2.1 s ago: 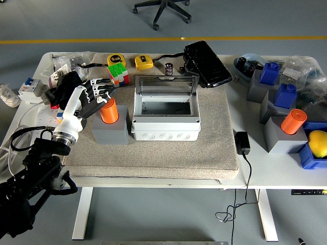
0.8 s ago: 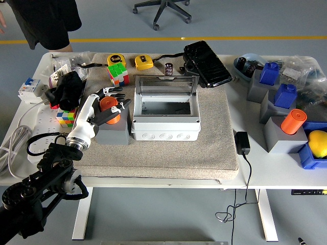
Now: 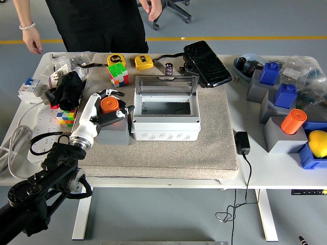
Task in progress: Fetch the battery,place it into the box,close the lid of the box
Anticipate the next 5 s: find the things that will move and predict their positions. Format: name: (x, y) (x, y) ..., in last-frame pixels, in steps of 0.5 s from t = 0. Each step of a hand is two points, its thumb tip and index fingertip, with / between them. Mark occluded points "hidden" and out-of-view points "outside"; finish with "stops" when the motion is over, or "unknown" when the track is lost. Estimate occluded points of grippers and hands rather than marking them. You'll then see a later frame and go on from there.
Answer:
orange cylindrical battery: (111, 110) (113, 112) (114, 111) (130, 100) (151, 95) (168, 99) (183, 104) (176, 101) (168, 100) (166, 103) (166, 110)
white and black robot hand: (133, 107)/(125, 95) (133, 103)/(124, 103) (134, 100)/(125, 102) (154, 97)/(144, 96) (178, 103)/(167, 94) (199, 112)/(185, 96) (210, 122)/(198, 106) (201, 118)/(190, 103) (194, 115)/(183, 101) (193, 116)/(184, 100) (199, 115)/(194, 92)
human hand with bracelet on the left: (41, 50)/(40, 54) (85, 30)/(83, 33) (88, 28)/(87, 31) (84, 37)/(82, 40) (85, 39)/(83, 43) stops
human hand with watch on the right: (148, 12)/(151, 20) (157, 52)/(157, 60) (152, 75)/(158, 87) (150, 73)/(156, 87) (149, 72)/(153, 87) stops

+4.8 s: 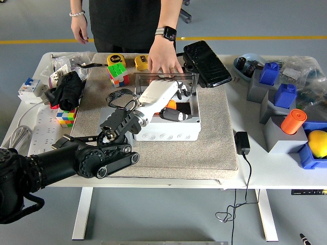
tinted transparent box lid: (167, 83) (167, 83) (167, 85) (166, 85) (166, 86) (166, 95) (167, 103) stops
white and black robot hand: (192, 116)/(188, 95) (209, 112)/(204, 86) (219, 95)/(212, 68) (179, 85)/(173, 59) (177, 97)/(165, 73) (180, 114)/(169, 90) (182, 110)/(171, 86) (135, 66)/(125, 54) (95, 54)/(87, 52) (77, 53)/(71, 55) (80, 58)/(75, 59)
human hand with bracelet on the left: (86, 39)/(85, 44) (86, 40)/(85, 44) (86, 40)/(85, 44) (87, 39)/(86, 44) (88, 39)/(86, 44) (89, 38)/(87, 43) (99, 28)/(98, 31) outside outside outside outside
human hand with watch on the right: (150, 72)/(152, 88) (150, 72)/(152, 88) (146, 72)/(151, 87) (147, 71)/(151, 86) (145, 71)/(151, 87) (147, 71)/(152, 86) (146, 71)/(151, 86) (75, 39)/(82, 47) outside outside outside

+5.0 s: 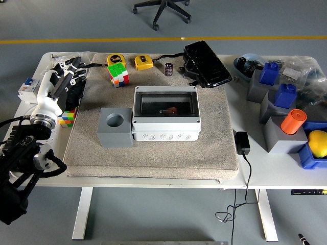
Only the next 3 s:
white and black robot hand: (80, 58)/(75, 59) (74, 56)/(68, 57) (72, 55)/(66, 57) (70, 53)/(64, 55) (68, 52)/(62, 54) (67, 52)/(61, 54) (65, 51)/(59, 53)

